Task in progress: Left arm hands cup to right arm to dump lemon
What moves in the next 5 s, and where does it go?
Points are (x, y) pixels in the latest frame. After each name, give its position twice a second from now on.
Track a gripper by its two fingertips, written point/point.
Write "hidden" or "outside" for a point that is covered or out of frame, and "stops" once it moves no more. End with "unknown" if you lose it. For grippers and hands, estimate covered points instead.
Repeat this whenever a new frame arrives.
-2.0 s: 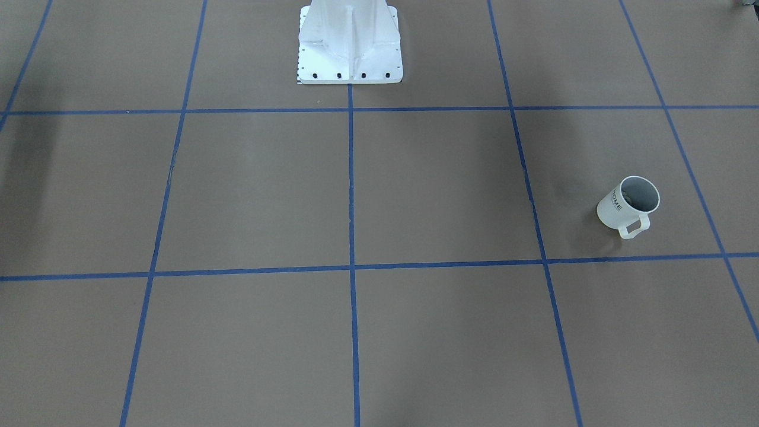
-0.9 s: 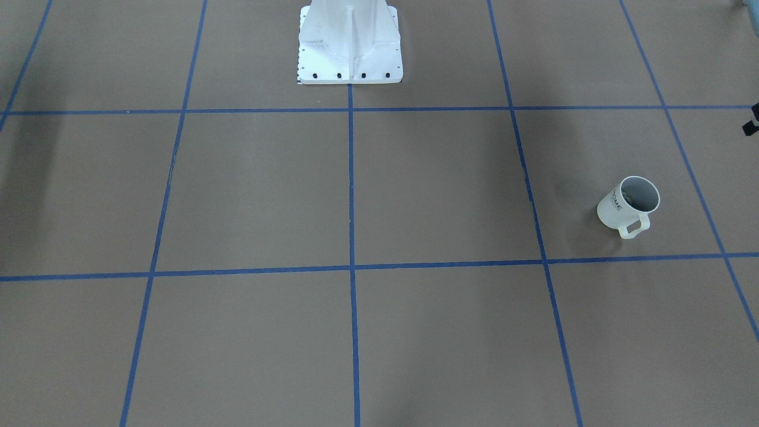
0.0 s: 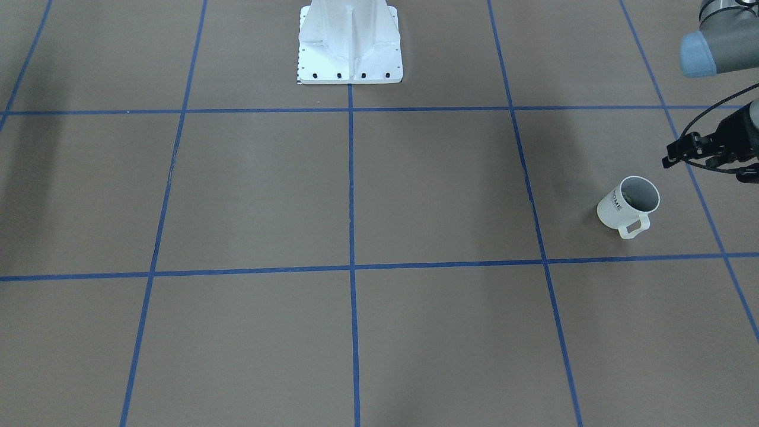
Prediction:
white mug: (627, 205) (627, 205) (627, 205) (624, 205) (600, 204) (568, 200) (534, 196) (494, 190) (455, 184) (426, 184) (401, 187)
yellow-green lemon: (629, 199) (629, 199) (629, 199) (629, 199) hidden hidden hidden hidden (442, 181) (423, 184) (397, 186)
robot's left gripper: (704, 167)/(664, 165) (693, 189)/(653, 188) (676, 194)/(639, 193) (657, 199)/(638, 199) (623, 197)/(622, 197) (598, 187)/(597, 187) (549, 183)/(547, 184) (496, 173)/(495, 174) (475, 169)/(473, 170) (440, 168)/(439, 169) (417, 168)/(416, 169)
robot's right gripper: outside outside outside outside outside outside outside (15, 197)/outside (125, 211)/(69, 236) (208, 200)/(157, 226) (281, 180)/(235, 203)

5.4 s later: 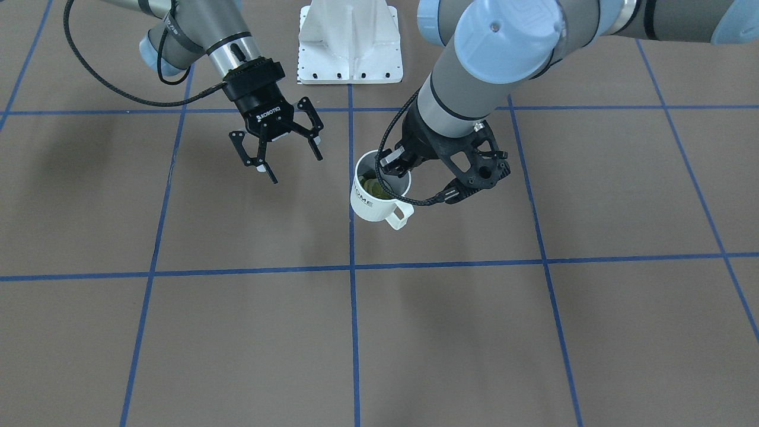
white mug: (381, 189) (365, 185) (352, 176) (340, 165) (331, 157) (326, 151) (322, 146) (319, 144) (317, 142) (317, 142) (300, 138)
yellow-green lemon: (377, 189) (361, 187) (349, 177) (337, 166) (329, 158) (325, 151) (321, 146) (318, 144) (315, 142) (314, 142) (300, 138)
robot's left gripper: (401, 171)/(399, 171) (386, 168)/(384, 169) (366, 153)/(365, 154) (353, 143)/(352, 144) (348, 138)/(347, 139) (345, 134)/(344, 135) (339, 126)/(337, 127) (336, 123)/(335, 124) (336, 123)/(334, 124) (355, 109)/(317, 129) (365, 102)/(313, 119)
robot's right gripper: (319, 162)/(278, 183) (337, 148)/(294, 170) (341, 149)/(295, 168) (347, 146)/(302, 165) (349, 143)/(303, 163) (344, 149)/(298, 167) (342, 151)/(296, 169) (342, 151)/(295, 169) (341, 152)/(299, 169) (341, 151)/(299, 168) (333, 146)/(291, 165)

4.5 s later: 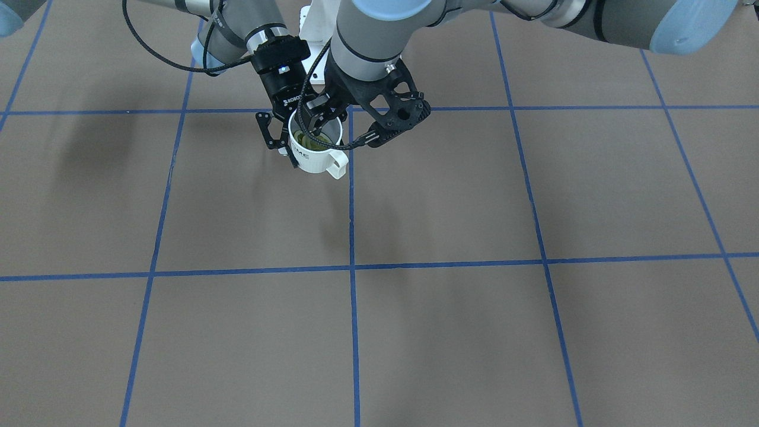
white mug: (317, 142) (299, 137) (253, 143) (203, 151) (134, 144) (72, 141) (15, 141) hidden hidden hidden hidden
yellow-green lemon: (314, 142) (299, 138) (251, 145) (197, 153) (126, 145) hidden hidden hidden hidden hidden hidden
robot's left gripper: (357, 107)/(317, 129) (365, 103)/(313, 120) (376, 102)/(314, 105) (394, 98)/(327, 90) (418, 115)/(358, 115) (439, 132)/(385, 138) (439, 132)/(384, 138) stops
robot's right gripper: (341, 151)/(299, 167) (331, 146)/(288, 165) (279, 158)/(234, 179) (241, 166)/(193, 187) (178, 158)/(130, 178) (88, 148)/(41, 168) (2, 143)/outside outside outside outside outside

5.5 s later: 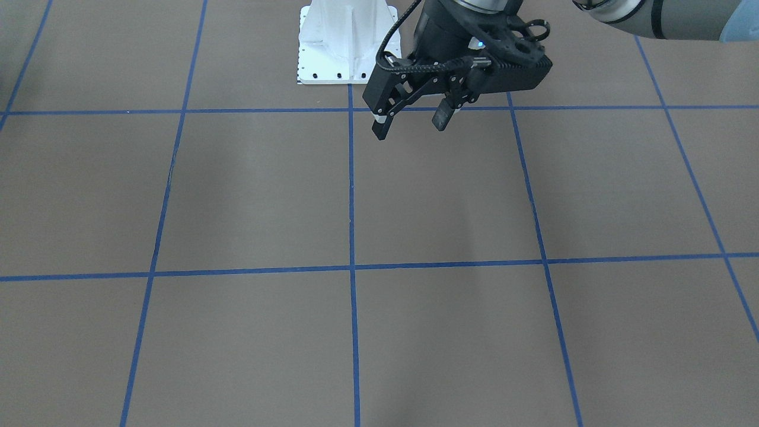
robot's left gripper: (434, 128)/(380, 135) (436, 127)/(381, 135) (434, 122)/(378, 130) (435, 122)/(379, 130) (438, 125)/(382, 134) (438, 118)/(380, 129) (438, 114)/(379, 125) stops

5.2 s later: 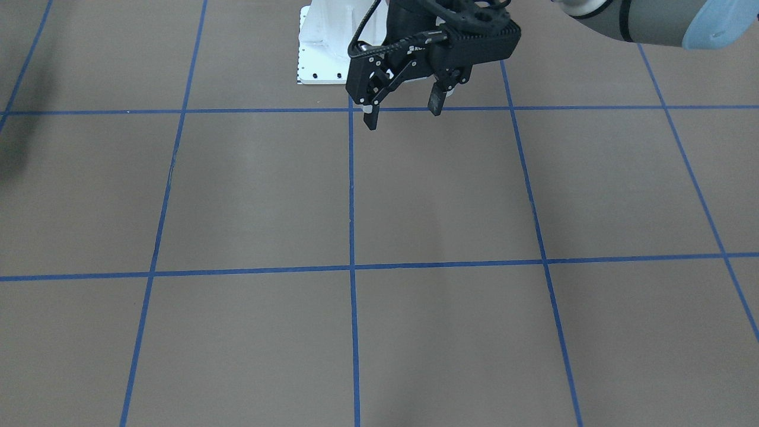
white mug: hidden hidden hidden hidden (196, 223) (231, 208) (277, 188) (299, 176) (308, 170) stops
robot's left gripper: (431, 114)/(372, 126) (422, 113)/(365, 125) (414, 112)/(358, 124) (411, 116)/(355, 128) (408, 125)/(353, 138) (405, 130)/(350, 144) (397, 136)/(341, 150) (378, 149)/(325, 163) (363, 143)/(312, 165) (361, 140)/(311, 162) (357, 137)/(312, 158)
robot's right gripper: outside outside outside (90, 255)/(72, 268) (213, 236)/(172, 249) (277, 223)/(228, 234) (308, 200)/(262, 211) (326, 185)/(281, 196) (336, 180)/(291, 192) stops

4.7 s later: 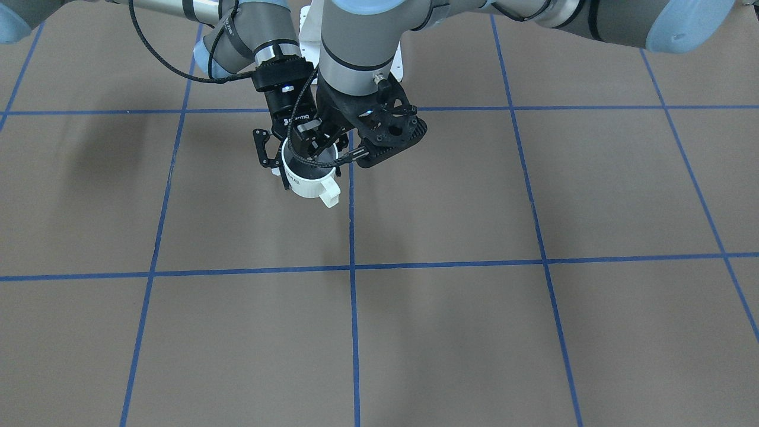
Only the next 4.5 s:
robot's left gripper: (361, 139)/(313, 162) (354, 134)/(311, 155) (344, 132)/(311, 149) (339, 132)/(313, 145) (334, 131)/(312, 142) (331, 131)/(312, 139) (329, 131)/(314, 138) (323, 133)/(320, 134) (320, 129)/(317, 130) (330, 136)/(327, 137)
robot's right gripper: (337, 178)/(291, 190) (333, 180)/(286, 191) (333, 180)/(285, 191) (333, 180)/(286, 190) (333, 179)/(286, 190) (334, 178)/(287, 189) (333, 178)/(286, 189) (336, 174)/(284, 187) (335, 170)/(285, 183) (327, 163)/(278, 179)

